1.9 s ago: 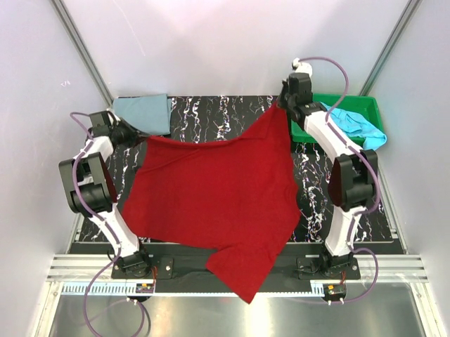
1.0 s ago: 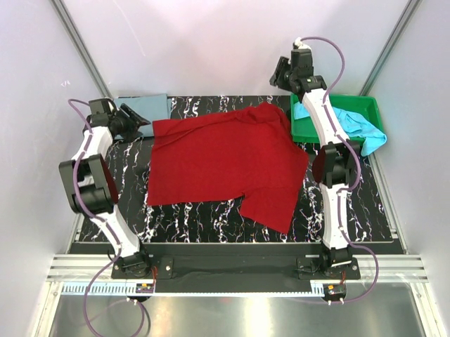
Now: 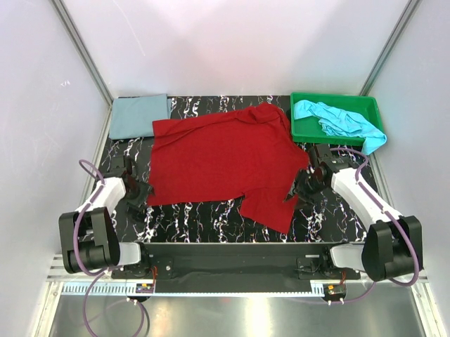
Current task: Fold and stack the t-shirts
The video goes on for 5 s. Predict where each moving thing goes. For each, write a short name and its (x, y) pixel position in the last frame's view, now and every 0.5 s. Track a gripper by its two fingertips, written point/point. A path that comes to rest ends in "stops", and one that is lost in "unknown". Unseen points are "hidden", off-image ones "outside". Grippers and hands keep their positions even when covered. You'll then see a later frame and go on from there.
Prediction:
red t-shirt: (228, 163) (228, 163) (228, 163) (228, 163) (228, 163) (227, 162) (226, 154) (232, 128) (234, 146) (234, 172) (232, 201)
robot's left gripper: (147, 206)/(152, 196) (145, 207)/(150, 198) (147, 202)/(147, 202) (147, 200)/(147, 200) (147, 198)/(147, 198) (146, 195)/(146, 195) (140, 172)/(140, 172) (112, 101)/(112, 101) (69, 71)/(69, 71) (56, 96)/(56, 96) (144, 130)/(144, 130)
robot's right gripper: (285, 201)/(294, 207) (285, 204)/(295, 211) (286, 218)/(296, 226) (284, 223)/(292, 230) (282, 226)/(288, 233) (286, 221)/(286, 221) (286, 179)/(286, 179) (313, 74)/(313, 74) (409, 36)/(409, 36) (429, 61)/(429, 61) (284, 91)/(284, 91)

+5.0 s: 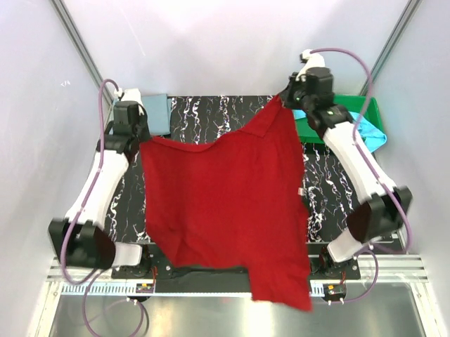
red t-shirt: (232, 203) (229, 180) (229, 180) (229, 185) (228, 173) (236, 124) (238, 113) (232, 157) (231, 203) (238, 196) (232, 193)
robot's left gripper: (142, 131)/(142, 131) (150, 133)/(150, 133) (150, 132)/(150, 132) (147, 146)/(147, 146) (150, 100)/(150, 100) (108, 60)/(108, 60) (77, 49)/(77, 49) outside (67, 92)/(67, 92) (137, 130)/(137, 130) (144, 133)/(144, 133)
robot's right gripper: (282, 94)/(282, 94) (273, 107)/(273, 107) (276, 104)/(276, 104) (279, 119)/(279, 119) (284, 87)/(284, 87) (348, 33)/(348, 33) (377, 24)/(377, 24) outside (405, 51)/(405, 51) (297, 94)/(297, 94) (284, 106)/(284, 106)

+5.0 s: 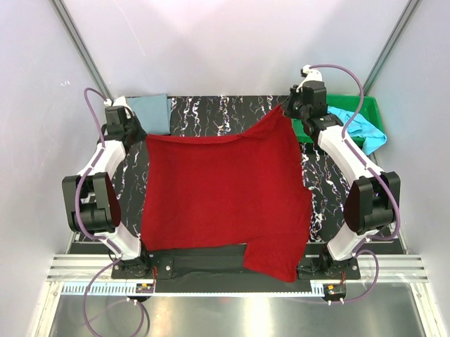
red t-shirt: (232, 193) (227, 195) (208, 191) (212, 197) (216, 202) (216, 204) (216, 204) (216, 204) (216, 204) (216, 196) (217, 195)
robot's left gripper: (144, 133)/(144, 133) (144, 145)/(144, 145) (110, 131)/(110, 131) (118, 141)/(118, 141) (120, 173)/(120, 173) (119, 189)/(119, 189) (120, 192)/(120, 192) (124, 197)/(124, 197) (125, 197)/(125, 197) (121, 157)/(121, 157) (122, 151)/(122, 151)
robot's right gripper: (284, 106)/(284, 106) (287, 115)/(287, 115) (276, 116)/(276, 116) (271, 120)/(271, 120) (275, 123)/(275, 123) (277, 145)/(277, 145) (279, 155)/(279, 155) (279, 158)/(279, 158) (280, 157)/(280, 157) (269, 103)/(269, 103) (263, 101)/(263, 101)

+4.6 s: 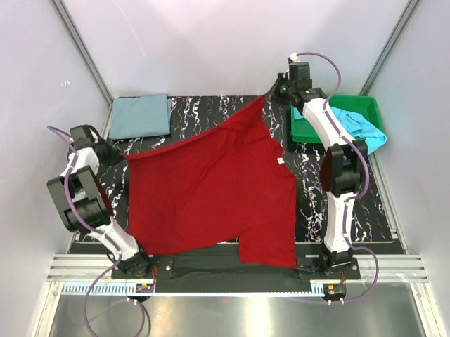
red t-shirt: (217, 192) (217, 195) (217, 198) (217, 201) (217, 201) (217, 201) (217, 201) (217, 201) (217, 201) (217, 195) (218, 187)
robot's left gripper: (123, 157)/(123, 157) (121, 150)/(121, 150) (124, 166)/(124, 166) (127, 182)/(127, 182) (127, 188)/(127, 188) (128, 192)/(128, 192) (119, 192)/(124, 185) (129, 180)/(134, 174) (135, 182)/(139, 177) (135, 177)/(138, 172) (131, 163)/(136, 156)
robot's right gripper: (266, 98)/(266, 98) (265, 104)/(265, 104) (275, 119)/(275, 119) (277, 142)/(277, 142) (279, 148)/(279, 148) (280, 157)/(280, 157) (279, 165)/(287, 168) (267, 128)/(278, 132) (265, 136)/(271, 139) (274, 133)/(274, 133) (274, 124)/(275, 124)

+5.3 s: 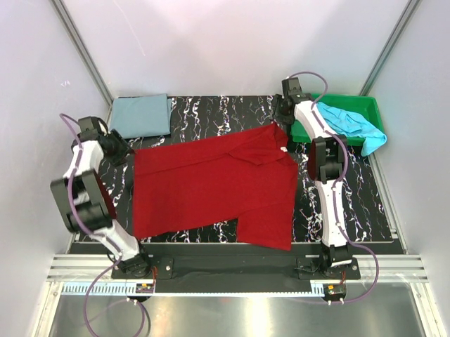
robot's left gripper: (127, 160)/(135, 153) (170, 189)/(178, 184) (160, 173)/(167, 167) (139, 169)/(145, 161) (131, 175)/(139, 165) (132, 175)/(138, 167) (136, 173)/(137, 171) stops
robot's right gripper: (272, 121)/(283, 123) (277, 133)/(285, 135) (279, 147)/(289, 149) (277, 152)/(284, 154) (277, 154)/(285, 156) (277, 156)/(285, 158) (277, 156)/(285, 157) (281, 158)/(281, 158) (282, 159)/(282, 159) (280, 166)/(280, 166) (279, 163)/(282, 165)

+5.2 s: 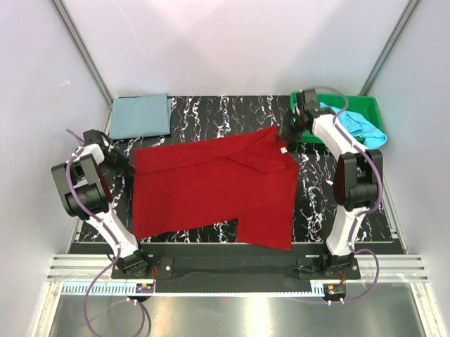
robot's left gripper: (135, 171)/(135, 171) (129, 172)/(134, 166) (136, 161)/(139, 156) (140, 166)/(144, 161) (132, 159)/(138, 153) (169, 189)/(176, 184) (170, 188)/(177, 184) (171, 191)/(177, 187) (170, 184)/(174, 181) stops
robot's right gripper: (276, 138)/(282, 141) (269, 127)/(277, 130) (272, 128)/(280, 129) (279, 129)/(279, 129) (276, 124)/(287, 125) (258, 141)/(268, 141) (261, 173)/(267, 174) (258, 168)/(263, 169) (265, 137)/(270, 139) (262, 161)/(271, 164) (258, 168)/(265, 171)

